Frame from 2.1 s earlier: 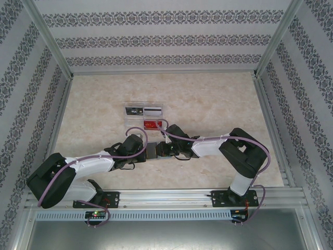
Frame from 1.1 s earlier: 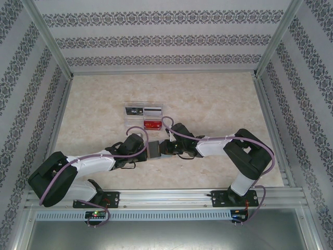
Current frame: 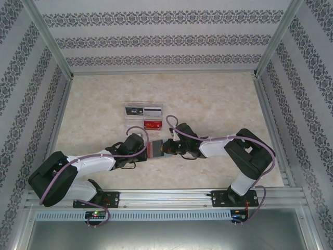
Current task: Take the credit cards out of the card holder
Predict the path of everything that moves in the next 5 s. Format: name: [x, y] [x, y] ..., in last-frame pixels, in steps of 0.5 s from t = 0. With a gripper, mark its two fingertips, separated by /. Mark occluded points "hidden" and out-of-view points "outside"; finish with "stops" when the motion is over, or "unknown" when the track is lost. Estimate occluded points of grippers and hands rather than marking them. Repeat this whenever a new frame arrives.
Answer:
black credit card: [158, 148] [161, 148] [168, 147] [170, 146] [157, 126] hidden hidden hidden hidden hidden [134, 111]
left gripper: [146, 154]/[146, 150] [146, 154]/[146, 150] [146, 154]/[146, 150] [145, 155]/[145, 151] [139, 152]/[137, 145] [129, 154]/[127, 148] [126, 156]/[124, 151] stops
right gripper: [163, 149]/[162, 146] [165, 148]/[165, 146] [172, 148]/[172, 146] [173, 147]/[173, 145] [161, 129]/[160, 127] [148, 118]/[146, 117] [137, 116]/[137, 114] [134, 115]/[134, 113] stops

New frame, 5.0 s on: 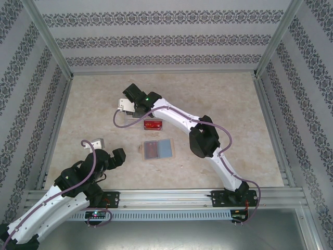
left gripper: [125, 156]/[123, 151] [126, 157]/[124, 151] [131, 157]/[129, 151] [141, 155]/[140, 149] [147, 155]/[145, 149] [151, 155]/[150, 149] [155, 155]/[154, 149] [158, 153]/[157, 147] [155, 153]/[154, 148] [157, 153]/[156, 148] [160, 153]/[159, 148]
right gripper: [134, 115]/[134, 110] [139, 113]/[137, 109] [151, 115]/[149, 110] [167, 141]/[166, 135] [169, 147]/[168, 141] [171, 150]/[170, 144] stops

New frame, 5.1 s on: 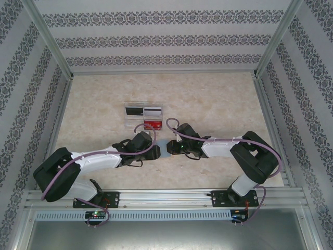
left gripper: [160, 153]/[159, 148] [159, 152]/[158, 147] [157, 150]/[156, 145] [150, 151]/[150, 146] [149, 153]/[148, 148] stops
right gripper: [168, 150]/[167, 145] [168, 150]/[168, 144] [169, 149]/[168, 143] [162, 150]/[161, 144] [158, 151]/[157, 146] [156, 152]/[155, 147] [157, 152]/[157, 147] [157, 151]/[157, 147] [157, 150]/[157, 147] [159, 150]/[158, 147] [161, 149]/[160, 147]

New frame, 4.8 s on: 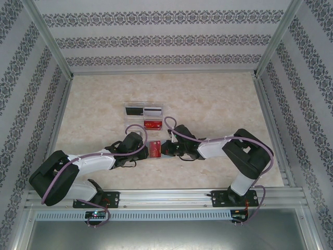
red credit card: [155, 149] [156, 149] [159, 148] [164, 143] [165, 137] [161, 125] [155, 123] [153, 123] stops
left gripper: [148, 154]/[147, 149] [148, 154]/[147, 149] [148, 154]/[147, 149] [152, 150]/[151, 144] [154, 148]/[152, 142] [149, 149]/[148, 143] [146, 151]/[145, 146] [144, 152]/[143, 147] stops
right gripper: [161, 149]/[160, 147] [161, 149]/[161, 147] [164, 149]/[164, 147] [169, 144]/[169, 142] [170, 139]/[170, 137] [166, 127]/[165, 125] [158, 123]/[157, 121] [156, 125]/[155, 123] [154, 126]/[153, 124] [153, 128]/[152, 126] [153, 127]/[152, 122]

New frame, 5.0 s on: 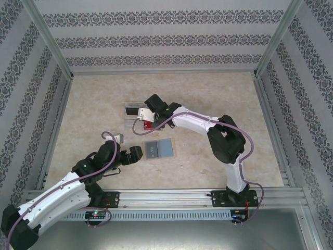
left gripper: [143, 154]/[141, 148] [143, 155]/[142, 149] [147, 155]/[145, 149] [151, 154]/[149, 148] [155, 154]/[153, 148] [156, 153]/[154, 146] [158, 153]/[157, 147] [160, 153]/[159, 147] [162, 152]/[161, 147] [160, 151]/[159, 145] [159, 150]/[158, 145]
right gripper: [153, 127]/[152, 122] [160, 125]/[158, 121] [164, 134]/[162, 129] [168, 142]/[166, 137] [172, 151]/[170, 145] stops

